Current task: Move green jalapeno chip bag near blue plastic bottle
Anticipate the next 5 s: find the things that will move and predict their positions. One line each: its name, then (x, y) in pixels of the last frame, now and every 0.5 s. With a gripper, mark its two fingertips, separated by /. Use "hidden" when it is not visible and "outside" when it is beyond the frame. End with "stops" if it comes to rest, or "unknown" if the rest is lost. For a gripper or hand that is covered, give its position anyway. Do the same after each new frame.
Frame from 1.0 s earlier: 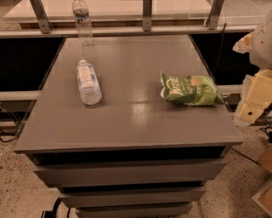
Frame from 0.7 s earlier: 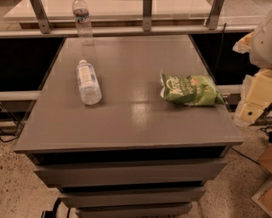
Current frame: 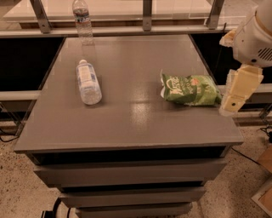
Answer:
green jalapeno chip bag: (190, 90) (190, 90) (191, 90) (191, 91) (192, 94) (190, 87) (181, 80) (168, 72) (155, 65) (143, 66) (131, 67)
robot gripper with yellowish fingers: (224, 114)/(221, 43) (212, 111)/(207, 47) (203, 109)/(198, 59) (196, 108)/(191, 73) (195, 107)/(188, 81) (194, 94)/(191, 76) (185, 85)/(183, 70) (172, 78)/(170, 62) (159, 71)/(157, 54) (147, 72)/(145, 56) (135, 74)/(133, 57)

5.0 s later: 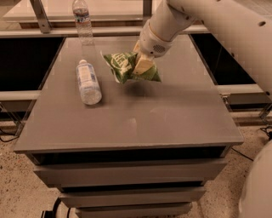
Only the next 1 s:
green jalapeno chip bag: (131, 67) (126, 73) (124, 77)
robot gripper with yellowish fingers: (135, 74)/(133, 57) (130, 81)/(128, 58) (129, 92)/(124, 52)

